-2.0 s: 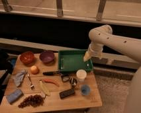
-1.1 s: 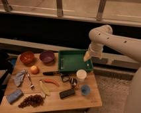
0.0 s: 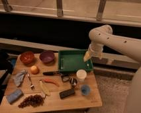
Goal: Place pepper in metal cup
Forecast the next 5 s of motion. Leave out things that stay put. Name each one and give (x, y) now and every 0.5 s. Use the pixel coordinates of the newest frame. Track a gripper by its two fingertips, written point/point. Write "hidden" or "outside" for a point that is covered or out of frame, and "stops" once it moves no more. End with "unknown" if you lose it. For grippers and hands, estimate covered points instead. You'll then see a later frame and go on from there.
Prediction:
robot's right gripper: (86, 61)/(100, 58) (83, 64)/(96, 58) (67, 73)/(76, 61) (56, 81)/(62, 67) (53, 85)/(59, 71) (53, 86)/(59, 72) (51, 86)/(56, 71) (48, 85)/(54, 71) stops

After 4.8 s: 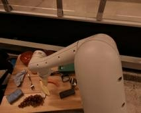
robot's right gripper: (47, 85)/(54, 71) (48, 85)/(55, 72) (47, 85)/(54, 73) (46, 87)/(52, 75) (46, 87)/(52, 75) (43, 86)/(50, 74) (44, 86)/(50, 74) (45, 85)/(51, 73) (47, 84)/(52, 75) stops

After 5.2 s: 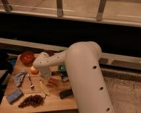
red chili pepper: (51, 82) (51, 82) (51, 83) (51, 83) (54, 79) (57, 74) (65, 74) (69, 75) (70, 75) (71, 75) (73, 76)
robot's right gripper: (47, 84)/(51, 76) (46, 84)/(50, 76) (46, 83)/(49, 77) (48, 81)/(48, 80) (48, 78)/(48, 77) (51, 72)/(51, 72) (60, 69)/(61, 68) (66, 69)/(67, 69) (66, 69)/(67, 69) (67, 69)/(68, 68) (70, 69)/(71, 68)

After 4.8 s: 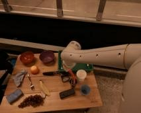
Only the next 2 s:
red chili pepper: (72, 76) (74, 77) (75, 79) (75, 81) (76, 82)
robot's right gripper: (69, 69)/(70, 68) (71, 69)/(72, 69) (72, 71)/(73, 71) (73, 75)/(75, 74) (71, 77)/(77, 73)

